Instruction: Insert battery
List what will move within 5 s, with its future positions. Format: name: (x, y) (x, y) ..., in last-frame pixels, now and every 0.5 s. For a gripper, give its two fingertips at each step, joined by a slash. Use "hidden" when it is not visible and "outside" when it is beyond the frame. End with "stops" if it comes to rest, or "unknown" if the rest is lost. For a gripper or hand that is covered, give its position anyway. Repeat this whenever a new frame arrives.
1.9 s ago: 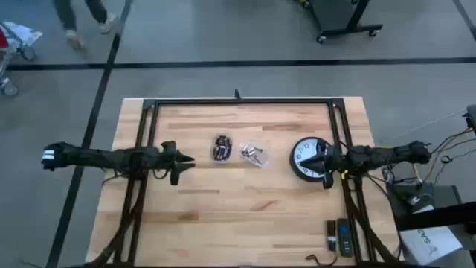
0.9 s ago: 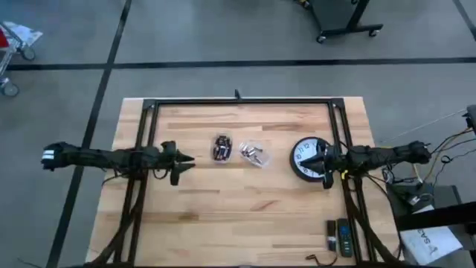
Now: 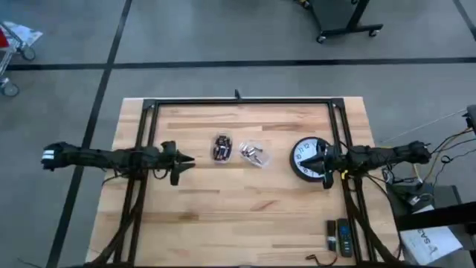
round black wall clock: (312, 159) (312, 159) (312, 159) (312, 159) (312, 159) (312, 159) (312, 159) (307, 161) (279, 181) (256, 201) (252, 205)
left gripper: (195, 159)/(196, 165) (195, 159)/(196, 165) (195, 159)/(196, 165) (195, 158)/(196, 165) (196, 154)/(197, 160) (196, 152)/(195, 158) (206, 171)/(205, 176) (217, 190)/(217, 193) (228, 198)/(228, 201) (224, 205)/(224, 211) (218, 205)/(217, 217)
right gripper: (300, 162)/(300, 165) (300, 162)/(300, 165) (300, 162)/(300, 165) (300, 160)/(301, 163) (302, 150)/(302, 152) (297, 151)/(297, 153) (302, 156)/(302, 158) (301, 162)/(301, 165) (273, 185)/(273, 188) (253, 207)/(253, 210) (271, 218)/(270, 222)

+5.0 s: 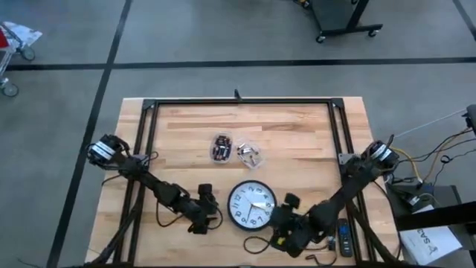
left gripper: (218, 205)/(217, 217) (222, 202)/(222, 216) (227, 199)/(227, 213) (230, 197)/(229, 211) (230, 196)/(229, 210) (229, 196)/(228, 210) (227, 199)/(226, 213) (226, 200)/(225, 214) (225, 202)/(224, 216) (225, 205)/(222, 218) (223, 207)/(220, 221)
right gripper: (271, 218)/(270, 222) (280, 214)/(278, 223) (275, 208)/(273, 221) (274, 206)/(271, 220) (274, 202)/(269, 219) (273, 198)/(268, 216) (273, 195)/(268, 213) (272, 193)/(267, 213) (270, 191)/(265, 212) (266, 189)/(263, 210) (265, 190)/(261, 211)

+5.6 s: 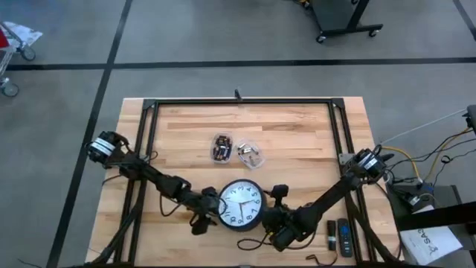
round black wall clock: (242, 205) (240, 205) (242, 196) (241, 185) (237, 185) (231, 185) (233, 183) (246, 178) (256, 179) (256, 188) (257, 193)
left gripper: (221, 210)/(218, 224) (219, 209)/(215, 224) (219, 194)/(216, 202) (220, 191)/(219, 201) (220, 193)/(219, 203) (221, 198)/(219, 208) (214, 196)/(214, 206) (209, 188)/(210, 199) (217, 190)/(218, 201) (233, 192)/(232, 202) (241, 194)/(239, 203)
right gripper: (263, 191)/(258, 211) (261, 191)/(257, 211) (261, 192)/(256, 211) (256, 186)/(250, 205) (248, 192)/(242, 207) (246, 192)/(240, 205) (248, 189)/(243, 200) (259, 182)/(255, 191) (269, 180)/(264, 188) (269, 187)/(265, 193) (270, 189)/(266, 196)

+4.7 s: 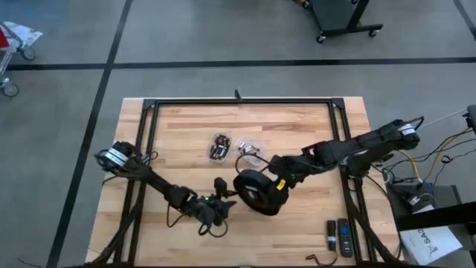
round black wall clock: (257, 192) (258, 195) (259, 197) (254, 197) (245, 198) (238, 199) stops
left gripper: (239, 193)/(237, 202) (242, 195)/(240, 204) (243, 198)/(241, 206) (239, 202)/(239, 208) (234, 211)/(235, 216) (226, 213)/(228, 217) (223, 213)/(227, 220) (221, 213)/(227, 221) (219, 208)/(222, 217) (218, 190)/(217, 200) (222, 167)/(221, 177)
right gripper: (269, 189)/(265, 196) (271, 189)/(267, 195) (271, 186)/(268, 192) (270, 183)/(266, 189) (267, 179)/(261, 184) (269, 167)/(261, 173) (262, 169)/(254, 172) (255, 172)/(247, 173) (251, 173)/(243, 174) stops

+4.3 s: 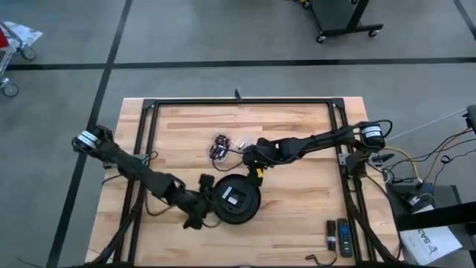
left gripper: (216, 199)/(216, 209) (221, 177)/(220, 186) (225, 154)/(224, 163) (227, 141)/(225, 149) (227, 144)/(224, 150) (226, 147)/(222, 151) (224, 146)/(220, 150) (222, 146)/(219, 151) (222, 146)/(219, 151) (220, 145)/(218, 150) (216, 145)/(215, 151)
right gripper: (250, 172)/(242, 173) (249, 172)/(242, 173) (248, 173)/(241, 174) (250, 174)/(242, 176) (254, 177)/(247, 179) (258, 180)/(251, 183) (258, 182)/(252, 186) stops

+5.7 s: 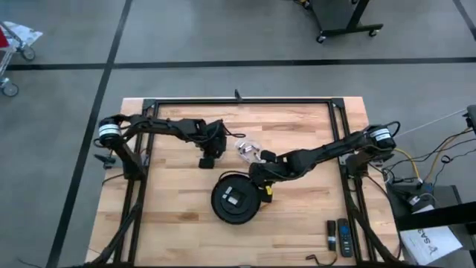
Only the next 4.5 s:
left gripper: (214, 147)/(213, 151) (213, 147)/(213, 150) (223, 169)/(222, 172) (230, 187)/(229, 190) (231, 189)/(230, 192) (231, 191)/(231, 194) (232, 193)/(231, 196) (230, 192)/(229, 195) stops
right gripper: (258, 185)/(252, 188) (258, 185)/(252, 188) (258, 191)/(255, 197) (259, 197)/(257, 204) stops

